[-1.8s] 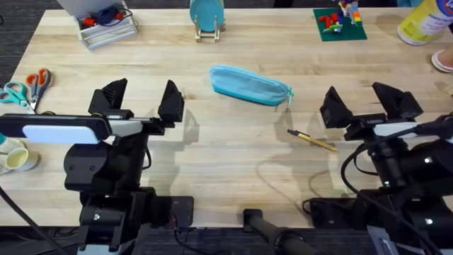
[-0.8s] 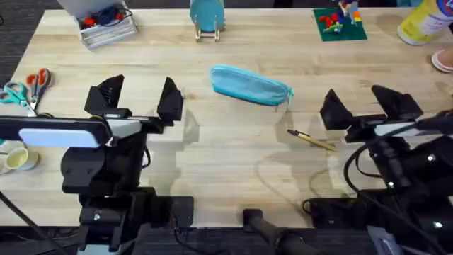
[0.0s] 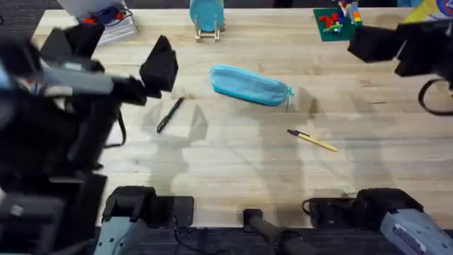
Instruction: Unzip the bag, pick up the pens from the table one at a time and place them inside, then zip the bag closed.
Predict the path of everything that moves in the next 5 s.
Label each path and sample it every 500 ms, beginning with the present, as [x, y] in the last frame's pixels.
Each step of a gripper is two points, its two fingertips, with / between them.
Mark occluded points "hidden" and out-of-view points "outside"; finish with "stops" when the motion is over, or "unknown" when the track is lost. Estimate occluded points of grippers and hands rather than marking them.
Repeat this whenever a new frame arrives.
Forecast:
robot's left gripper: [104, 26]/[159, 36] [141, 7]/[182, 32] [181, 27]/[202, 59] [187, 24]/[202, 63] [188, 21]/[200, 59] [192, 23]/[201, 56] [207, 38]/[213, 67] [219, 46]/[223, 74] [220, 55]/[223, 81] [222, 69]/[223, 70] [223, 70]/[223, 70]
robot's right gripper: [358, 30]/[406, 26] [358, 16]/[405, 13] [350, 30]/[394, 27] [350, 30]/[393, 27] [350, 30]/[393, 27] [349, 34]/[392, 31] [349, 34]/[392, 31] [349, 34]/[392, 31] [349, 34]/[392, 31] [349, 34]/[392, 31] [346, 37]/[386, 38]

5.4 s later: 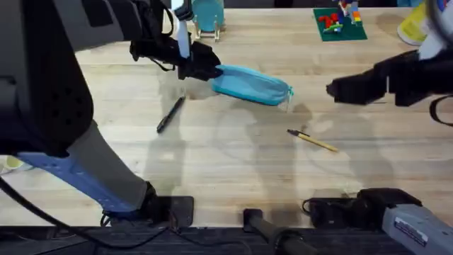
robot's right gripper: [330, 85]/[365, 72] [324, 97]/[350, 72] [322, 84]/[348, 56] [341, 73]/[368, 49] [326, 94]/[350, 71] [325, 95]/[349, 72] [323, 98]/[346, 75] [304, 98]/[320, 75] [287, 101]/[301, 80] [282, 95]/[296, 78] [278, 99]/[287, 88]

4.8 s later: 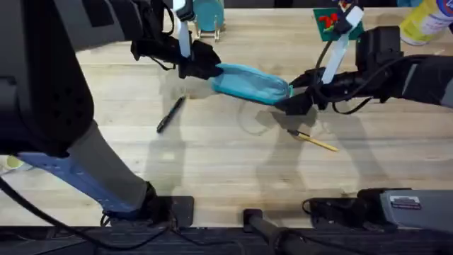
teal zippered pencil pouch: [251, 84] [248, 84] [249, 84] [250, 79] [250, 78] [249, 78] [247, 79] [245, 80] [243, 82] [241, 83] [237, 75]
robot's right gripper: [276, 101]/[288, 86] [283, 93]/[283, 93] [283, 93]/[283, 93] [288, 77]/[288, 77] [291, 69]/[291, 69] [288, 80]/[288, 80] [276, 80]/[276, 80] [275, 67]/[275, 67] [269, 67]/[269, 67] [267, 81]/[267, 81] [252, 60]/[252, 60]

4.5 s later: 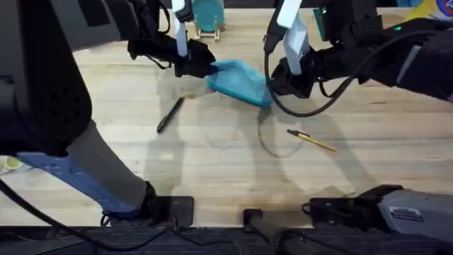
teal zippered pencil pouch: [241, 83] [237, 75] [234, 68] [239, 72] [243, 76] stops
robot's right gripper: [267, 81]/[267, 81] [252, 60]/[252, 60] [247, 50]/[247, 49] [241, 33]/[241, 33] [252, 44]/[254, 41] [258, 80]/[274, 47] [260, 60]/[284, 29] [268, 42]/[302, 17] [307, 8]/[349, 17] [309, 23]/[348, 36] [288, 45]/[326, 53]

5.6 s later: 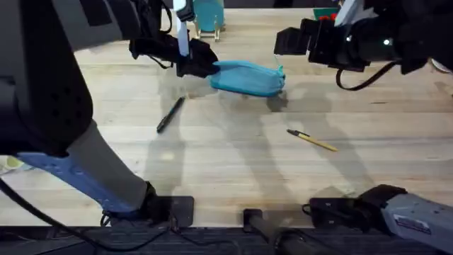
robot's right gripper: [284, 50]/[321, 58] [275, 57]/[309, 63] [268, 62]/[299, 67] [271, 63]/[293, 67] [282, 65]/[282, 65] [282, 64]/[282, 64] [270, 51]/[270, 51] [264, 52]/[264, 52] [237, 53]/[237, 53] [211, 56]/[211, 56] [202, 56]/[202, 56]

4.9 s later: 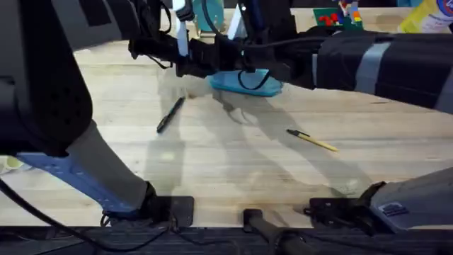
robot's left gripper: [220, 67]/[220, 67] [220, 67]/[220, 67] [220, 66]/[220, 66] [220, 66]/[220, 66] [218, 53]/[222, 80] [216, 59]/[221, 83] [199, 44]/[209, 70] [180, 39]/[198, 68] stops
robot's right gripper: [204, 56]/[204, 56] [200, 60]/[200, 60] [197, 73]/[226, 64] [227, 51]/[264, 37] [241, 48]/[280, 34] [241, 52]/[279, 38] [241, 52]/[279, 37] [242, 53]/[279, 35] [265, 43]/[265, 43] [273, 76]/[273, 76] [290, 84]/[290, 84]

